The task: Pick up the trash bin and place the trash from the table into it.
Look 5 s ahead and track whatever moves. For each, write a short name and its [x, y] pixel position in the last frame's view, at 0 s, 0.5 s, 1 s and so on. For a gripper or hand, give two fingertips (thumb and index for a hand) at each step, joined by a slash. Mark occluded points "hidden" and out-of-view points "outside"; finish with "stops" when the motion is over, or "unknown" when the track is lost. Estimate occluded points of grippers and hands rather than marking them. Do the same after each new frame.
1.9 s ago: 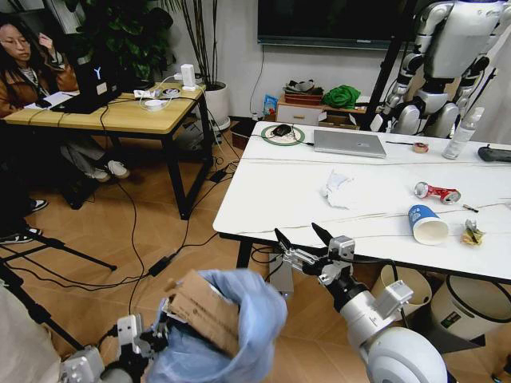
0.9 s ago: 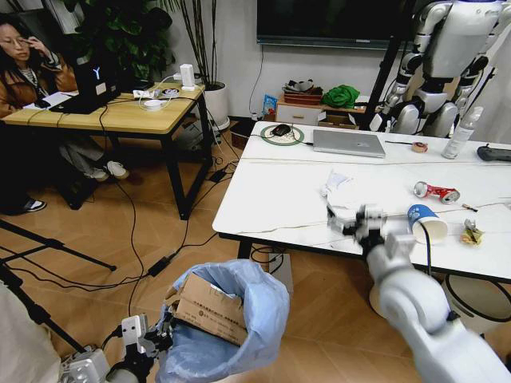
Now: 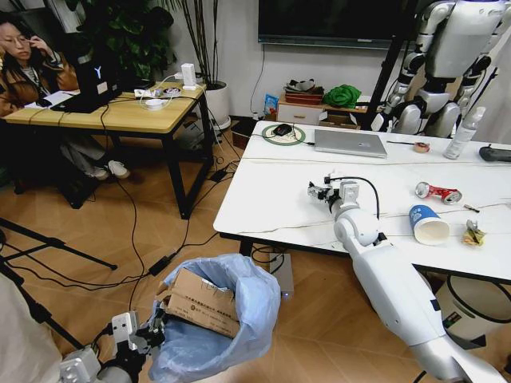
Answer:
trash bin with blue liner: [216, 318] [214, 317] [215, 317] [216, 318] [214, 315] [215, 314] [214, 316] [211, 322] [216, 326] [222, 328] [229, 330]
brown cardboard piece: [202, 303] [200, 302] [201, 302] [203, 302] [200, 301] [199, 300] [199, 301] [199, 310] [203, 314] [210, 315] [216, 316]
crumpled white tissue: [339, 190] [340, 188] [327, 187] [257, 203] [205, 264] [212, 286] [212, 291] [209, 305] [215, 312] [221, 316] [226, 320]
seated woman's hand: [30, 45]/[26, 39] [30, 45]/[26, 40] [31, 45]/[26, 41] [31, 45]/[23, 41] [31, 46]/[24, 41] [32, 46]/[25, 41] [34, 45]/[30, 41] [37, 51]/[34, 46] [36, 53]/[34, 47] stops
robot's left gripper: [166, 308]/[166, 308] [165, 306]/[165, 306] [167, 307]/[167, 307] [167, 308]/[167, 308] [165, 307]/[165, 307] [165, 304]/[165, 304] [164, 308]/[165, 308] [161, 320]/[161, 320] [170, 313]/[170, 313] [180, 321]/[180, 321] [184, 318]/[184, 318]
robot's right gripper: [337, 183]/[312, 184] [334, 185]/[324, 186] [333, 178]/[333, 178] [246, 208]/[246, 208] [201, 272]/[201, 272] [204, 301]/[204, 302] [217, 291]/[205, 302] [267, 232]/[238, 248] [367, 220]/[337, 220] [433, 241]/[397, 234] [450, 248]/[410, 240]

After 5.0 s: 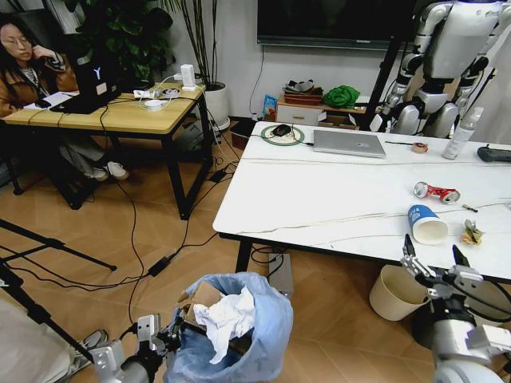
crumpled white tissue: [226, 320] [224, 314] [224, 313] [225, 314] [226, 316] [226, 317] [225, 317] [227, 323] [226, 332] [223, 336] [222, 341]
blue and white paper cup: [427, 224] [427, 224] [427, 224] [423, 218] [417, 206] [345, 221] [256, 242] [221, 282] [223, 308] [232, 309] [232, 320]
robot's right gripper: [450, 248]/[410, 240] [431, 231]/[396, 223] [424, 225]/[400, 221] [412, 223]/[407, 222] [411, 218]/[411, 218] [332, 200]/[332, 200] [262, 255]/[261, 255] [227, 311]/[227, 311] [230, 329]/[230, 329] [242, 304]/[230, 324] [261, 281]/[238, 315]

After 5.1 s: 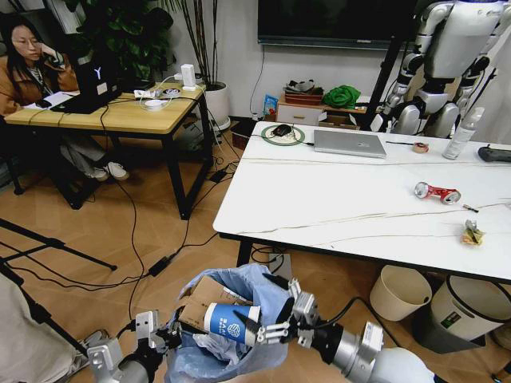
yellow snack wrapper: [473, 233] [473, 233] [473, 233] [467, 233] [454, 234] [441, 234] [431, 234] [423, 233] [390, 220] [372, 213] [372, 213]
crushed red soda can: [438, 193] [438, 193] [438, 193] [433, 194] [422, 193] [411, 193] [402, 194] [395, 192] [363, 184] [345, 180] [345, 180]
round white lid: hidden hidden hidden hidden [509, 249] [509, 251] [506, 253] [502, 252] [461, 232] [438, 222] [438, 222]
seated woman's hand: [43, 51]/[40, 44] [42, 51]/[39, 44] [42, 50]/[38, 44] [40, 50]/[36, 44] [34, 50]/[31, 44] [28, 51]/[25, 44] [23, 51]/[20, 45] [16, 51]/[13, 45] outside outside outside
robot's right gripper: [264, 276]/[240, 310] [344, 215]/[313, 223] [436, 233]/[398, 229] [429, 267]/[394, 257] [431, 269]/[396, 259] [431, 266]/[396, 256] [433, 265]/[398, 256] [429, 263]/[393, 255] [428, 262]/[392, 254] [420, 236]/[386, 231] [404, 221]/[373, 220]

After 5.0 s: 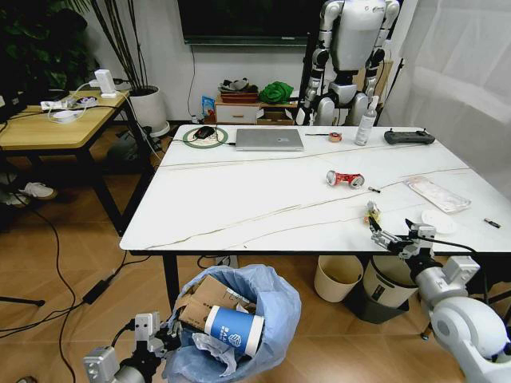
yellow snack wrapper: [372, 213] [372, 213] [373, 213] [354, 207] [292, 229] [243, 278] [244, 289] [244, 301] [242, 300] stops
standing person's hand: outside outside outside [49, 86]/[56, 86] [49, 87]/[56, 88] [47, 87]/[53, 89] [49, 88]/[55, 90] [50, 89]/[57, 90] [61, 90]/[68, 90] [61, 93]/[68, 95] [56, 98]/[62, 99]
robot's right gripper: [404, 221]/[373, 220] [394, 219]/[366, 216] [383, 214]/[370, 213] [372, 207]/[372, 207] [289, 222]/[289, 222] [242, 283]/[241, 283] [250, 277]/[241, 287] [284, 224]/[262, 238] [359, 179]/[332, 179] [379, 181]/[355, 181] [374, 180]/[352, 179]

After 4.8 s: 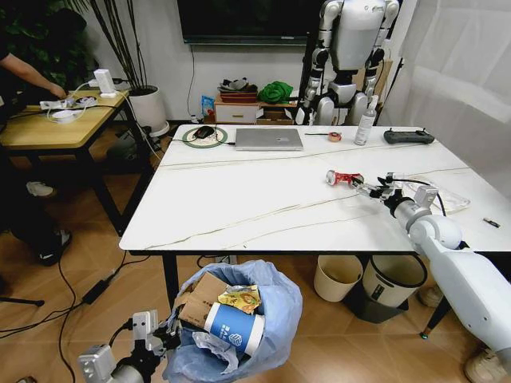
trash bin with blue liner: [233, 322] [232, 320] [232, 320] [232, 320] [232, 320] [232, 320] [232, 320] [233, 321] [232, 319] [229, 317] [225, 314]
brown cardboard piece: [216, 303] [213, 302] [213, 302] [213, 302] [213, 302] [213, 302] [213, 302] [215, 302] [212, 299] [210, 298] [206, 294]
crumpled white tissue: [219, 346] [217, 345] [217, 344] [217, 344] [217, 344] [217, 344] [217, 344] [218, 344] [217, 341] [214, 339] [211, 335]
blue and white paper cup: [235, 328] [233, 327] [232, 326] [232, 326] [233, 326] [233, 326] [233, 326] [234, 326] [232, 323] [229, 322] [226, 318]
yellow snack wrapper: [240, 299] [238, 298] [237, 297] [237, 297] [237, 297] [238, 296] [238, 296] [239, 297] [238, 294] [235, 293] [231, 290]
crushed red soda can: [345, 180] [345, 180] [345, 180] [345, 180] [349, 177] [352, 175] [355, 172] [352, 168] [324, 152] [245, 175] [196, 269]
standing person's hand: [59, 97]/[65, 98] [52, 99]/[57, 101] [50, 99]/[56, 101] [54, 97]/[60, 98] [47, 85]/[53, 87] [39, 74]/[47, 75] [30, 59]/[39, 60] [15, 29]/[24, 27] outside outside outside
robot's left gripper: [186, 308]/[186, 308] [184, 308]/[184, 308] [183, 307]/[184, 307] [184, 308]/[184, 307] [184, 308]/[184, 308] [184, 308]/[184, 308] [184, 307]/[185, 307] [185, 307]/[185, 307] [185, 305]/[185, 305] [181, 303]/[182, 303] [178, 300]/[178, 300]
robot's right gripper: [377, 179]/[354, 178] [374, 182]/[351, 182] [370, 182]/[348, 183] [370, 183]/[348, 184] [371, 182]/[349, 182] [365, 181]/[355, 182] [360, 181]/[360, 181] [358, 177]/[358, 177] [333, 159]/[333, 159] [254, 186]/[254, 186] [209, 272]/[209, 272]

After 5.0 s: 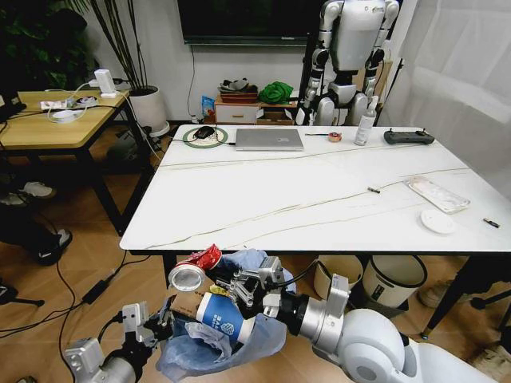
trash bin with blue liner: [225, 314] [228, 315] [230, 317] [233, 318] [237, 317] stops
brown cardboard piece: [206, 294] [208, 295] [210, 296] [212, 297] [216, 296] stops
crumpled white tissue: [211, 335] [215, 337] [216, 339] [218, 341] stops
blue and white paper cup: [226, 318] [229, 319] [231, 321] [232, 323] [236, 322] stops
yellow snack wrapper: [231, 290] [234, 290] [236, 292] [238, 293] [242, 293] stops
crushed red soda can: [196, 269] [207, 273] [204, 286] [202, 298] stops
round white lid: [438, 222] [438, 222] [438, 222] [438, 222] [438, 222] [438, 222] [438, 222] [438, 222] [438, 221] [433, 213] [392, 196]
robot's left gripper: [178, 300]/[178, 300] [182, 301]/[182, 301] [183, 302]/[183, 302] [184, 305]/[184, 305] [188, 302]/[189, 302] stops
robot's right gripper: [209, 272]/[209, 272] [221, 276]/[219, 278] [232, 268]/[217, 286] [263, 223]/[237, 242] [356, 179]/[327, 182] [434, 203]/[401, 202] [432, 214]/[401, 212] [435, 219]/[410, 218] [428, 218]/[419, 217] [421, 216]/[421, 216] [399, 205]/[399, 205]

